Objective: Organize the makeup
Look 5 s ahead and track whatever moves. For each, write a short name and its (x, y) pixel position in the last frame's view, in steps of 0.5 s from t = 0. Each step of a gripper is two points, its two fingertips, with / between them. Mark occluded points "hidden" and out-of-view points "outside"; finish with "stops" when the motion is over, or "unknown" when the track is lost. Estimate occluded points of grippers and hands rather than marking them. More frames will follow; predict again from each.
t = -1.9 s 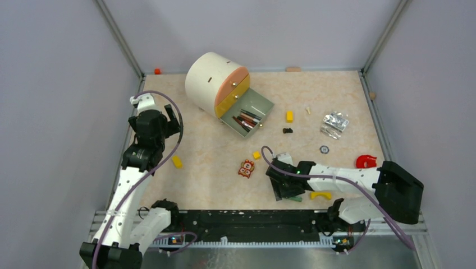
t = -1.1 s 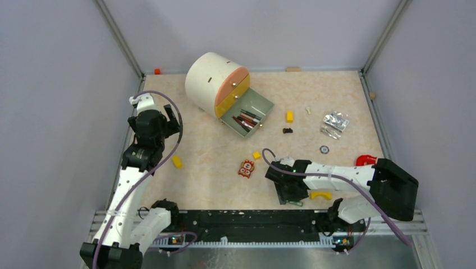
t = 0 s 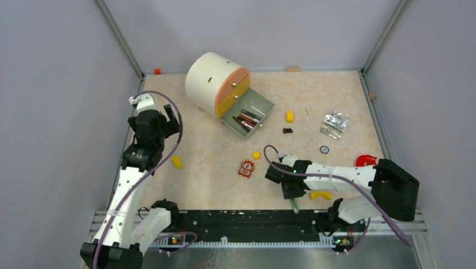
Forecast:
green makeup tube: (293, 204) (277, 173) hidden hidden hidden hidden hidden (251, 115) stops
yellow arch block: (321, 195) (321, 195) (321, 195) (321, 195) (321, 195) (321, 195) (321, 195) (320, 195) (318, 193) (315, 191) (313, 188)
robot's left gripper: (150, 128)/(173, 120) (150, 128)/(173, 120) (150, 128)/(172, 120) (150, 128)/(172, 120) (157, 129)/(178, 121) (162, 132)/(182, 122) (185, 136)/(206, 129) (185, 132)/(206, 126) (187, 112)/(209, 110) (186, 114)/(209, 115) (185, 115)/(208, 117)
robot's right gripper: (289, 195)/(293, 194) (262, 135)/(265, 134) (246, 97)/(248, 95) (249, 99)/(258, 90) (259, 95)/(273, 93) (275, 134)/(289, 133) (280, 136)/(295, 136) (290, 130)/(304, 132) (298, 126)/(313, 130) (302, 128)/(317, 134) (313, 134)/(326, 144)

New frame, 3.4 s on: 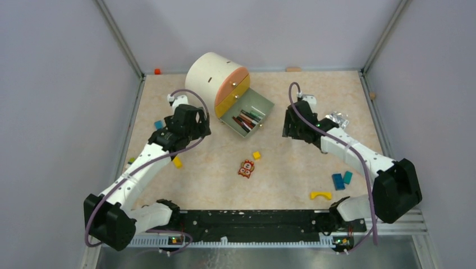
yellow arch block: (321, 195) (318, 193) (316, 191) (314, 189) (311, 187) (309, 185) (307, 183) (304, 181) stops
robot's left gripper: (185, 133)/(206, 127) (186, 111)/(209, 109) (186, 113)/(209, 114) (185, 116)/(208, 117) (186, 116)/(209, 117) (187, 115)/(209, 117) (186, 115)/(208, 117) (185, 115)/(207, 116) (180, 115)/(202, 115) stops
robot's right gripper: (287, 131)/(302, 133) (297, 126)/(312, 130) (301, 127)/(316, 132) (311, 132)/(325, 141) (312, 165)/(324, 175) (315, 182)/(325, 193) (313, 188)/(320, 195) (290, 172)/(299, 177) (316, 155)/(326, 162) (329, 139)/(337, 146) (330, 121)/(339, 129)

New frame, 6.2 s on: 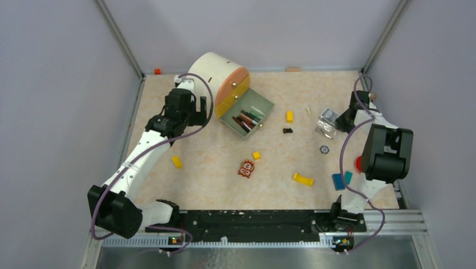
clear plastic packet: (327, 124) (332, 120) (290, 109) (258, 104) (248, 109) (246, 114) (248, 116) (249, 118) (247, 119) stops
robot's left gripper: (180, 115)/(203, 116) (180, 115)/(203, 116) (180, 115)/(202, 116) (172, 115)/(195, 114) stops
robot's right gripper: (338, 128)/(338, 128) (335, 116)/(335, 116) (289, 99)/(290, 99) (255, 91)/(255, 91) (243, 101)/(243, 101) (235, 104)/(235, 104) (250, 109)/(257, 113) (264, 93)/(273, 97) (239, 99)/(249, 100) (222, 117)/(233, 114) (230, 124)/(238, 122)

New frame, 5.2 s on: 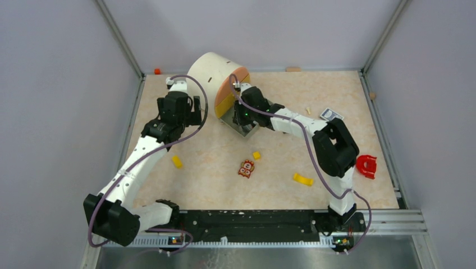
robot's right gripper: (233, 121)/(236, 120) (236, 116)/(236, 116) (232, 115)/(232, 115) (238, 114)/(238, 114) (246, 105)/(247, 105) (249, 106)/(255, 103) (257, 98)/(268, 94) (297, 115)/(308, 119) (301, 121)/(313, 127) (293, 119)/(305, 122) (300, 115)/(313, 120)

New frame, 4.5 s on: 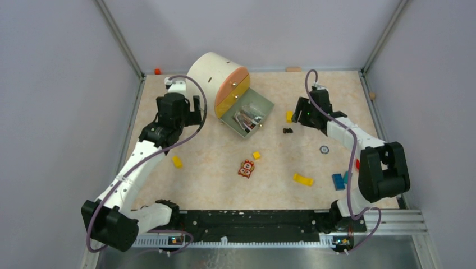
robot's left gripper: (173, 113)/(196, 113) (172, 114)/(196, 113) (172, 113)/(195, 113) (172, 114)/(195, 113) (181, 121)/(202, 115) (179, 104)/(200, 97) (183, 64)/(206, 60) (188, 59)/(210, 58) (193, 58)/(214, 60) (192, 61)/(214, 60) (191, 68)/(212, 64)
robot's right gripper: (293, 118)/(305, 121) (300, 116)/(313, 121) (312, 125)/(325, 132) (294, 128)/(307, 132) (290, 127)/(303, 131) (289, 124)/(301, 128) (290, 128)/(302, 132) (290, 133)/(303, 137) (292, 131)/(303, 136) (293, 126)/(305, 131) (286, 121)/(298, 126)

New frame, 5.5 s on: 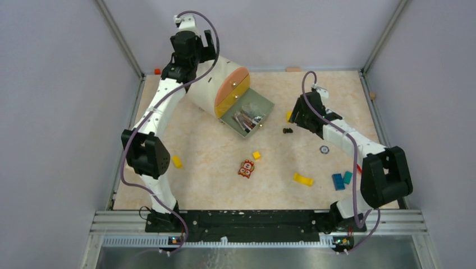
green makeup tube: (251, 115) (251, 115) (251, 115) (251, 115) (244, 112) (235, 108) (232, 108) (227, 111) (227, 111) hidden hidden
clear plastic packet: (248, 116) (248, 116) (248, 116) (248, 116) (242, 112) (233, 108) (230, 109) (225, 111) (223, 109) (217, 106) (219, 107)
round cream organizer with orange and yellow front: (217, 85) (217, 85) (217, 85) (217, 85) (212, 85) (204, 85) stops
gray-green organizer drawer: (248, 113) (248, 113) (248, 113) (248, 113) (240, 109) (232, 104) (229, 105) (225, 108) (222, 107) (216, 103) (218, 103)
robot's left gripper: (189, 51)/(211, 47) (190, 55)/(209, 51) (198, 56)/(216, 54) (200, 57)/(217, 55) (194, 55)/(211, 53) (190, 55)/(208, 54) stops
robot's right gripper: (293, 118)/(306, 122) (311, 116)/(323, 123) (300, 114)/(311, 119) (269, 120)/(279, 123) (253, 117)/(261, 121) (245, 108)/(253, 112) (244, 109)/(251, 113) (233, 127)/(241, 129) (229, 123)/(236, 124) (221, 110)/(228, 111) (228, 113)/(231, 113)

